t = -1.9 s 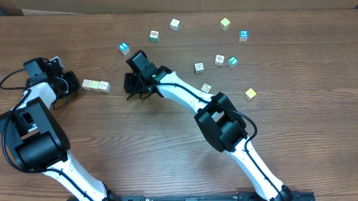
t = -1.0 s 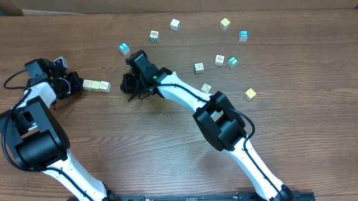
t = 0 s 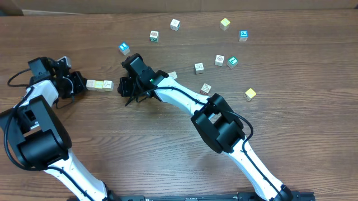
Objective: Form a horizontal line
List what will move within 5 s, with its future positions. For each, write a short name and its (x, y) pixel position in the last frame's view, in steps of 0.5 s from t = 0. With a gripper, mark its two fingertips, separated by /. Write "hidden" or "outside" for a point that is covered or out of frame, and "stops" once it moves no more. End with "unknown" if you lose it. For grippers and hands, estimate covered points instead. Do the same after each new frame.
robot's left gripper: (88, 82)/(88, 82) (91, 81)/(91, 81) (87, 82)/(87, 82) (59, 95)/(59, 94) (42, 110)/(55, 94) (39, 113)/(55, 93) stops
robot's right gripper: (122, 90)/(122, 90) (122, 90)/(123, 90) (123, 90)/(124, 90) (131, 85)/(132, 85) (130, 85)/(133, 85) (136, 85)/(140, 85) (151, 78)/(157, 77) (168, 88)/(194, 86) (175, 92)/(199, 98) (180, 100)/(197, 106) (183, 101)/(195, 106)

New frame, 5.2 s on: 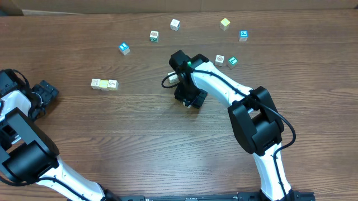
robot's right gripper: (183, 101)/(194, 105) (184, 102)/(197, 107) (184, 99)/(195, 104) (186, 100)/(192, 102) (167, 71)/(172, 72) (127, 65)/(133, 65) (127, 78)/(132, 78) (126, 83)/(132, 82) (125, 87)/(130, 87) (124, 87)/(130, 87) (122, 87)/(132, 87)

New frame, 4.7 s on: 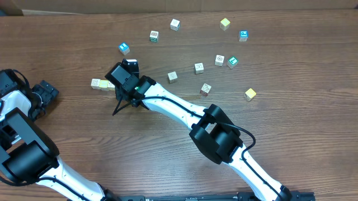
robot's right gripper: (123, 87)/(131, 87) (120, 85)/(132, 84) (136, 76)/(147, 76) (135, 89)/(136, 89) (131, 88)/(133, 88) (131, 88)/(133, 88) (127, 87)/(130, 87) (130, 93)/(133, 93) (122, 103)/(122, 103) stops

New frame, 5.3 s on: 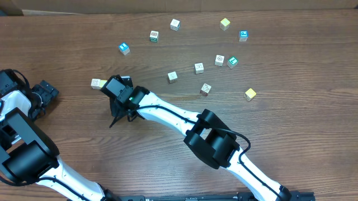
robot's right gripper: (121, 106)/(121, 106) (120, 105)/(120, 105) (122, 100)/(122, 100) (123, 97)/(123, 97) (121, 96)/(121, 96) (120, 94)/(120, 94) (122, 95)/(122, 95) (121, 93)/(122, 93) (121, 93)/(121, 93) (120, 92)/(120, 92) (123, 94)/(123, 94)

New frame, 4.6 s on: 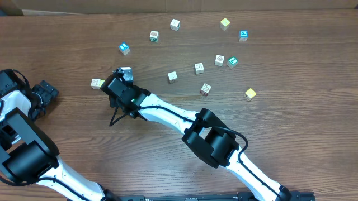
robot's right gripper: (120, 92)/(120, 92) (123, 94)/(123, 94) (121, 93)/(121, 93) (123, 90)/(123, 90) (131, 92)/(131, 92) (135, 80)/(135, 80) (131, 83)/(131, 83) (130, 84)/(130, 84) stops

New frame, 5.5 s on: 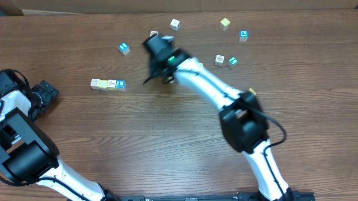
robot's left gripper: (38, 113)/(55, 94) (38, 113)/(55, 94) (38, 113)/(55, 94) (38, 113)/(55, 94) (38, 113)/(55, 94) (38, 113)/(55, 94) (38, 113)/(55, 94) (38, 113)/(55, 94) (30, 114)/(46, 93) (1, 98)/(21, 74) (13, 87)/(36, 65)
robot's right gripper: (166, 64)/(166, 64) (234, 62)/(244, 66) (259, 52)/(279, 65) (261, 47)/(282, 61) stops

